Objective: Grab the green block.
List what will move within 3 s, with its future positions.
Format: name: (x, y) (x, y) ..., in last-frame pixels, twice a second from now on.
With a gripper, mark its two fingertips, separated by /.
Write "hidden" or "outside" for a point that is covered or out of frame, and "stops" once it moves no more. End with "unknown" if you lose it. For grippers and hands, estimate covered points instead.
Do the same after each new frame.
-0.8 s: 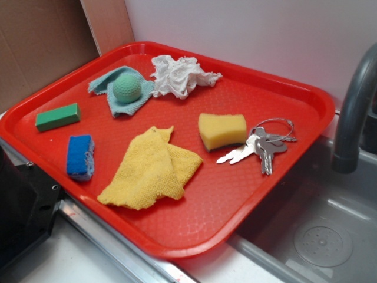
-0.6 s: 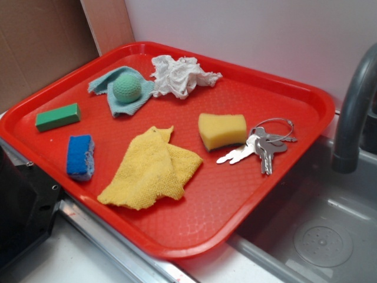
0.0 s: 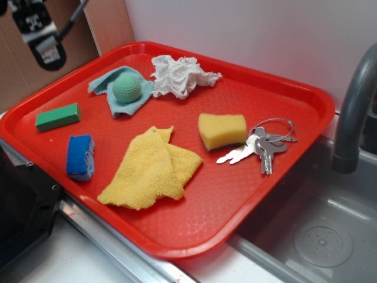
green block: (58, 117) (59, 118) (63, 121) (68, 124) (70, 126) stops
robot's right gripper: (46, 36)/(59, 55) (47, 60)/(60, 82) (71, 87)/(80, 109) (85, 101)/(90, 121) (77, 86)/(80, 107) (74, 114)/(72, 138) (81, 119)/(81, 140)

